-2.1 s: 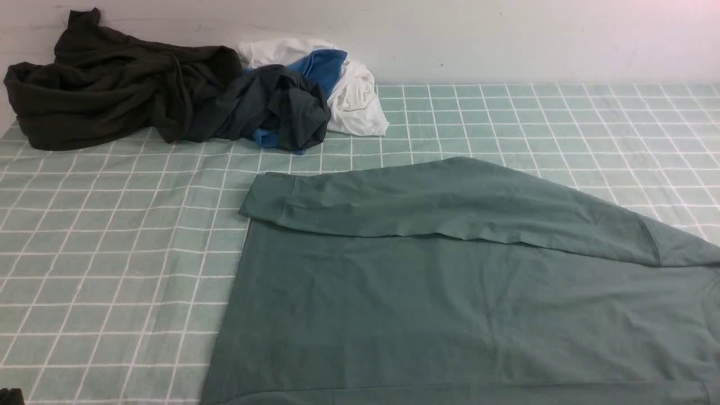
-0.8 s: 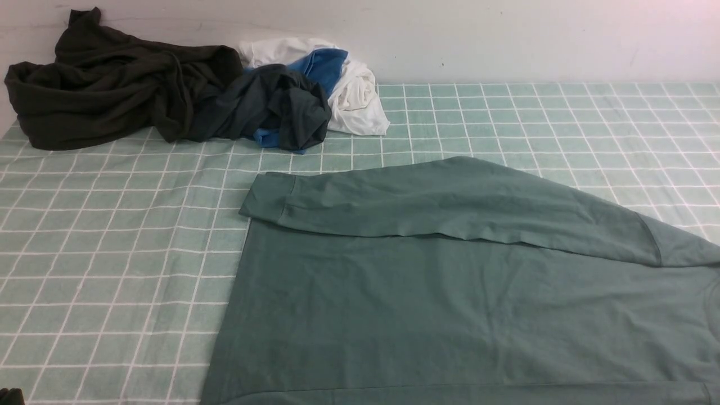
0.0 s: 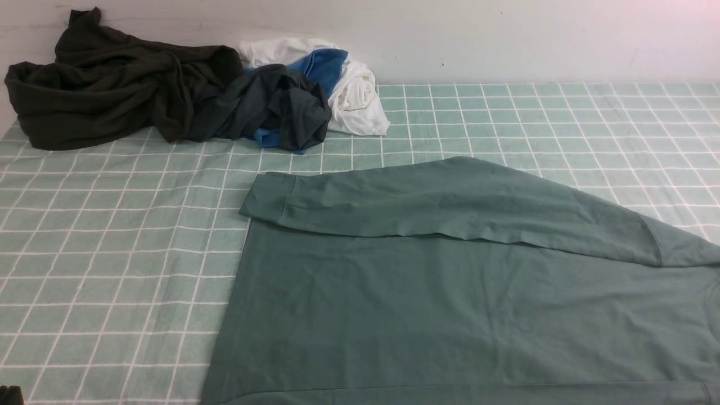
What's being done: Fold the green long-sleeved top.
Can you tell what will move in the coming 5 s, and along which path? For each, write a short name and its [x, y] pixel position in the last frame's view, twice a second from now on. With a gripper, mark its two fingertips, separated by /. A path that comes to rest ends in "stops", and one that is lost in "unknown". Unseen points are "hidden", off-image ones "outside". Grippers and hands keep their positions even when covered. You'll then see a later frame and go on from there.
robot's left gripper: [12, 398]/[12, 398] [48, 377]/[48, 377] [51, 366]/[51, 366] [15, 346]/[15, 346] [180, 395]/[188, 404] [228, 389]/outside outside [283, 310]/[283, 311] [286, 305]/[286, 305] [294, 290]/[294, 290] [324, 236]/[330, 243]
robot's right gripper: outside outside outside outside outside [659, 404]/[662, 401] [658, 375]/[663, 370] [680, 377]/outside [677, 391]/outside outside outside

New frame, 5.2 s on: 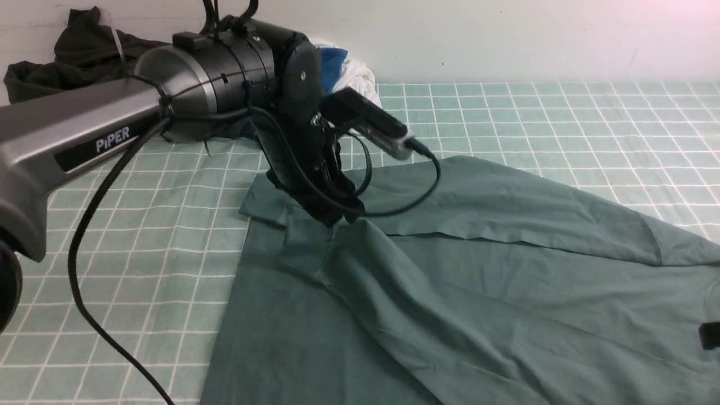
robot's left gripper: [316, 210]/[334, 228] [236, 187]/[268, 194] [252, 203]/[264, 205] [279, 141]/[281, 141] [264, 90]/[266, 90] [194, 364]/[214, 367] outside outside outside outside outside
robot's right gripper: outside [696, 312]/outside [684, 308]/outside [683, 308]/outside [691, 297]/outside [669, 292]/[708, 286] [631, 403]/[661, 378] outside/[665, 386] outside/[665, 386] outside/[665, 386] outside/[676, 376]

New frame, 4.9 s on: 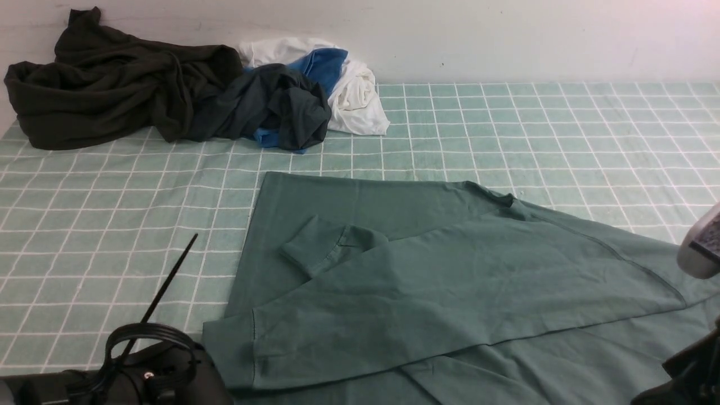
green long-sleeved top: [466, 307] [453, 312] [441, 317] [439, 318] [437, 314] [433, 283] [432, 256] [441, 264] stops
robot's left gripper: outside outside outside outside outside [196, 179]/[197, 180] [223, 165]/[226, 167] [214, 144]/[241, 157] [249, 176]/[250, 177] [234, 205]/[234, 205] [206, 319]/[206, 319]
robot's right gripper: outside/[672, 380] outside outside outside [677, 397]/[676, 394] [641, 218]/[642, 216] [595, 197]/[601, 187] [591, 200]/[624, 189] [489, 229]/[512, 223] [594, 183]/[609, 183] [711, 244]/outside

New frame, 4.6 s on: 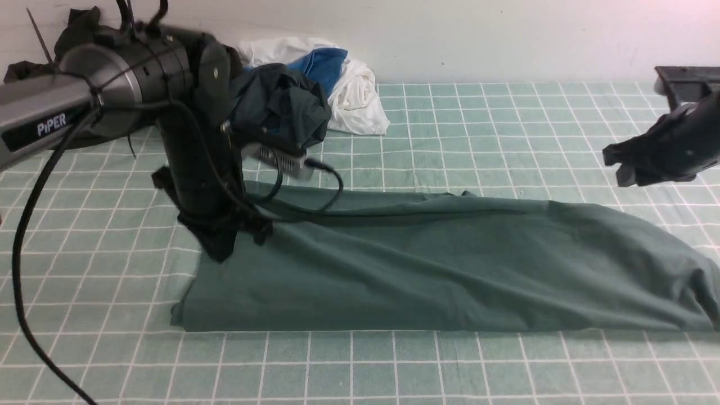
green long-sleeved top: [441, 266] [440, 266] [439, 266] [428, 262] [410, 257] [395, 258] [385, 266] stops
robot's left gripper: [222, 252]/[222, 252] [207, 319]/[207, 319] [210, 318]/[210, 318] [209, 316]/[209, 316] [160, 198]/[160, 198] [65, 190]/[65, 190] [25, 310]/[25, 310] outside stops
robot's right gripper: [619, 181]/[634, 181] outside [699, 311]/outside outside [596, 62]/[601, 60] [287, 209]/[300, 201] [355, 124]/[383, 106] [542, 117]/[542, 117] [700, 179]/[700, 179] [696, 242]/[696, 242] outside

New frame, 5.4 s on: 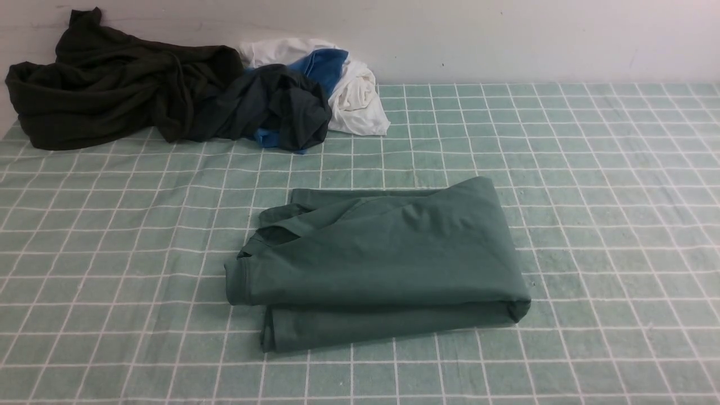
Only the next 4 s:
robot's left gripper: outside outside outside outside [27, 343]/[27, 343] outside stops

